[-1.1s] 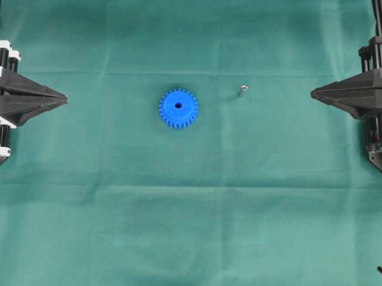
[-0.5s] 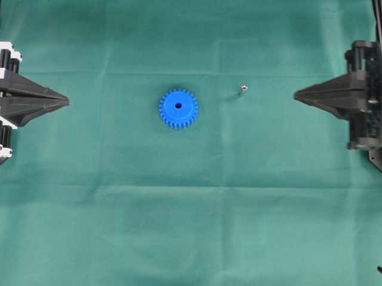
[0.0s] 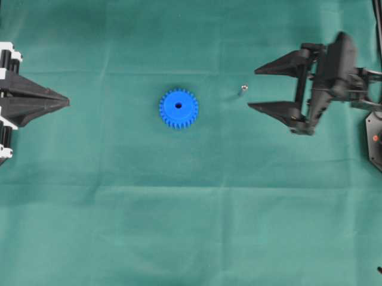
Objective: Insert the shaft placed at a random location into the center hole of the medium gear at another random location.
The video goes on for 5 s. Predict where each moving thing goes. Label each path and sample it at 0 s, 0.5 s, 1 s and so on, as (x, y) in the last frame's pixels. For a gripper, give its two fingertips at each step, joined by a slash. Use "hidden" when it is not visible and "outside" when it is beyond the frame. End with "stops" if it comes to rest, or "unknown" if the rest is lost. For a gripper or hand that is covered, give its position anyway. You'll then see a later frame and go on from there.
small metal shaft: (243, 91) (243, 91) (243, 91) (242, 87) (235, 77) (212, 86) (182, 93) (175, 97) (174, 95) (178, 100) (179, 103)
right gripper: (254, 72)/(248, 104) (246, 73)/(238, 98) (243, 78)/(238, 93) (241, 79)/(238, 85) (235, 68)/(232, 75) (212, 77)/(209, 85) (180, 86)/(178, 93) (173, 89)/(172, 97) (173, 88)/(171, 95) (175, 92)/(173, 99) (176, 96)/(174, 103)

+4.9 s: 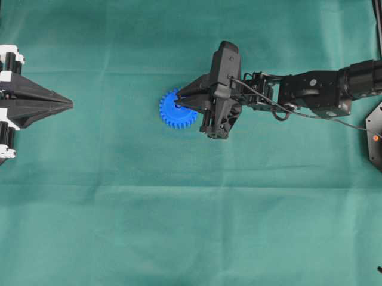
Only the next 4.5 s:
right gripper: (176, 94)/(174, 101) (177, 99)/(175, 106) (177, 97)/(174, 111) (178, 95)/(173, 116) (178, 90)/(172, 118) (179, 76)/(173, 109) (190, 69)/(184, 105) (219, 70)/(214, 107) (241, 72)/(237, 109) (258, 73)/(255, 110)

